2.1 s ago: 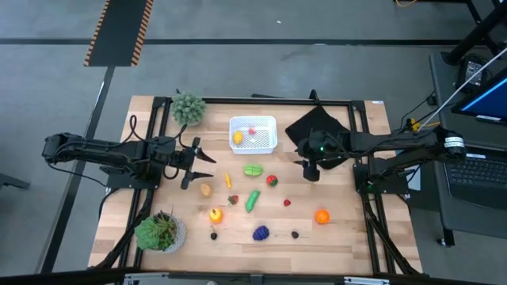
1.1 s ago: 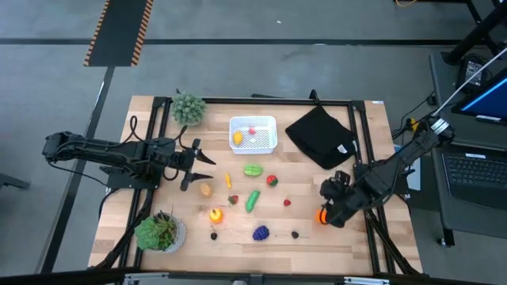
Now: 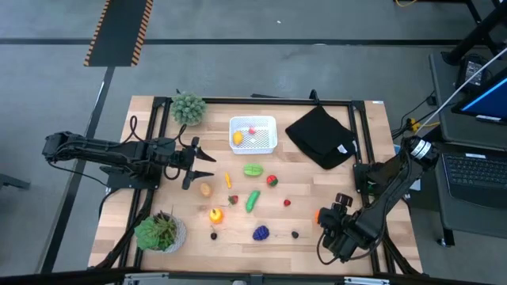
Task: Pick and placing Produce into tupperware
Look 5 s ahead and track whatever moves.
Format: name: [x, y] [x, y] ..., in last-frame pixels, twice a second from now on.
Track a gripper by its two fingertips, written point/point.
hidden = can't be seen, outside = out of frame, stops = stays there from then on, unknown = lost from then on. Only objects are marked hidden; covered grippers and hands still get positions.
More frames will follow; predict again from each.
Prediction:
robot's right gripper: [325, 224]/[329, 213] [324, 226]/[328, 214] [323, 227]/[327, 216] [323, 227]/[327, 216] [323, 228]/[326, 216] [319, 235]/[323, 221] [320, 234]/[324, 220] [319, 228]/[325, 213] stops

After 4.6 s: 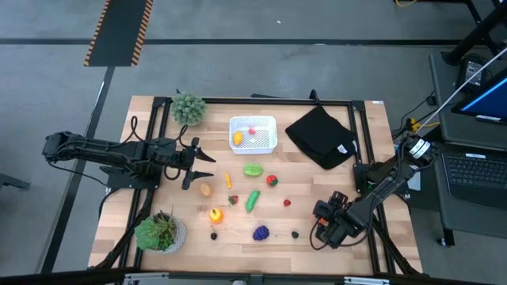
orange toy fruit: [322, 216] [322, 217] [322, 217] [320, 216] [313, 209] [307, 203] [303, 184] [299, 167] [298, 157] [295, 146] [284, 136]
robot's right gripper: [319, 224]/[326, 208] [319, 224]/[326, 208] [319, 222]/[325, 210] [319, 222]/[324, 211] [313, 215]/[319, 204] [303, 209]/[309, 198] [301, 183]/[306, 171] [295, 176]/[298, 162] [295, 166]/[297, 153] [293, 153]/[296, 140] [281, 142]/[283, 130]

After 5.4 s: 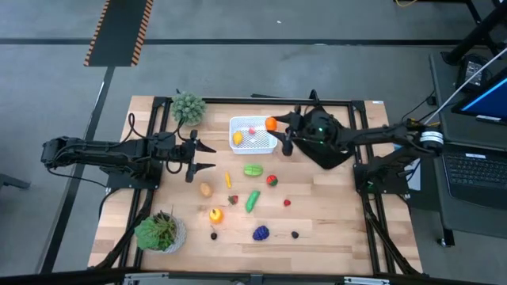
orange toy fruit: [271, 124] [257, 116] [256, 122] [262, 121] [262, 122] [261, 126] [260, 133] [258, 137] stops
robot's right gripper: [267, 130]/[271, 119] [254, 123]/[257, 112] [255, 129]/[257, 118] [261, 130]/[262, 119] [262, 129]/[263, 118] [260, 133]/[261, 123] [260, 143]/[260, 133] [258, 144]/[258, 132] [258, 143]/[258, 132] [261, 135]/[262, 121] [266, 156]/[267, 142]

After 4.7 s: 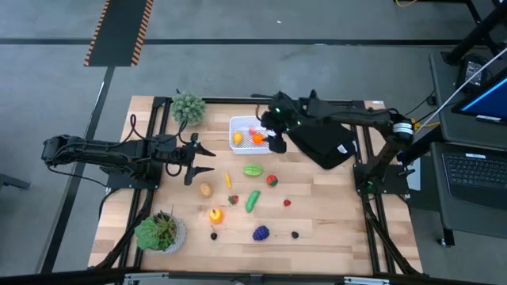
robot's left gripper: [216, 157]/[215, 169] [216, 162]/[214, 174] [216, 162]/[214, 174] [215, 168]/[212, 180] [215, 170]/[212, 182] [212, 173]/[208, 185] [212, 173]/[208, 185] [212, 176]/[207, 188] [211, 185]/[204, 195] [209, 184]/[203, 195] [206, 183]/[199, 193]
robot's right gripper: [263, 141]/[263, 128] [271, 173]/[270, 160] [275, 178]/[274, 164] stops

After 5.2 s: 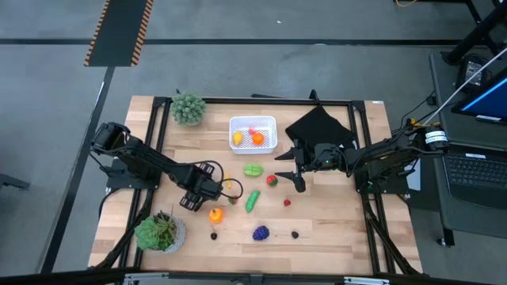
tan toy potato: hidden hidden hidden hidden hidden hidden [223, 155] [226, 153] [231, 142] [240, 129] [251, 123]
robot's left gripper: [206, 182]/[200, 193] [207, 181]/[203, 192] [205, 182]/[203, 190] [206, 182]/[204, 190] [215, 180]/[213, 189] [219, 163]/[218, 173] [227, 151]/[226, 161] [231, 148]/[230, 158] [236, 134]/[238, 143] [242, 122]/[245, 131] [255, 119]/[257, 127]
robot's right gripper: [275, 174]/[274, 160] [275, 174]/[274, 160] [275, 174]/[274, 160] [275, 174]/[274, 160] [275, 174]/[274, 160] [275, 176]/[275, 162] [276, 181]/[275, 167] [286, 171]/[286, 157] [287, 157]/[290, 144] stops

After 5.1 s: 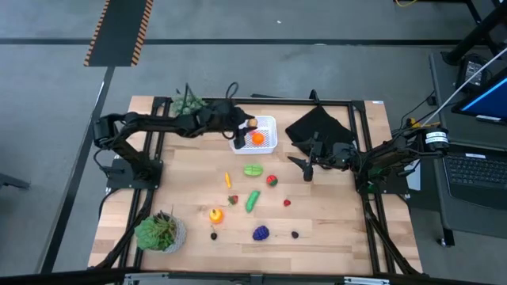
tan toy potato: [253, 123] [249, 116] [250, 116] hidden hidden hidden [248, 142] stops
robot's left gripper: [255, 119]/[257, 127] [251, 113]/[252, 121] [251, 118]/[251, 126] [254, 132]/[253, 140] [254, 135]/[253, 144] [254, 134]/[254, 143] [252, 122]/[252, 132] [238, 127]/[238, 137] [230, 149]/[229, 160] [227, 162]/[225, 172] [226, 164]/[224, 175]
robot's right gripper: [287, 158]/[290, 145] [287, 158]/[290, 145] [287, 158]/[290, 146] [287, 159]/[290, 146] [287, 159]/[290, 146] [287, 159]/[291, 147] [287, 159]/[291, 147] [287, 166]/[288, 154] [284, 173]/[283, 160] [280, 185]/[279, 172] [288, 202]/[287, 189]

